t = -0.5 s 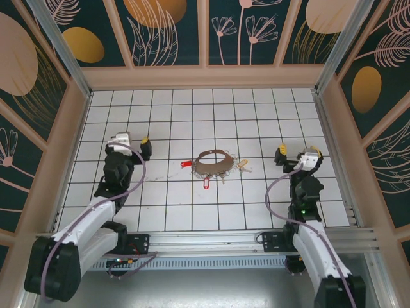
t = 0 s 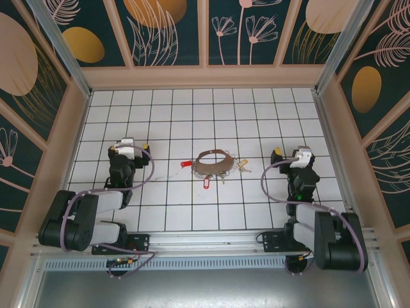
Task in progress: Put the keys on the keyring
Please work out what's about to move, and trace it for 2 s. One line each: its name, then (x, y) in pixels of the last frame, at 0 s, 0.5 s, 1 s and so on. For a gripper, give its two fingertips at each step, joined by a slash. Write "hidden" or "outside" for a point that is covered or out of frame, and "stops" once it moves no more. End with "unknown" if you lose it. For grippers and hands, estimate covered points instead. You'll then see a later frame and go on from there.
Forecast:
robot's left gripper: (119, 145)/(143, 145) (113, 142)/(135, 140) stops
robot's right gripper: (279, 148)/(301, 150) (276, 140)/(298, 143) (279, 138)/(301, 143) stops

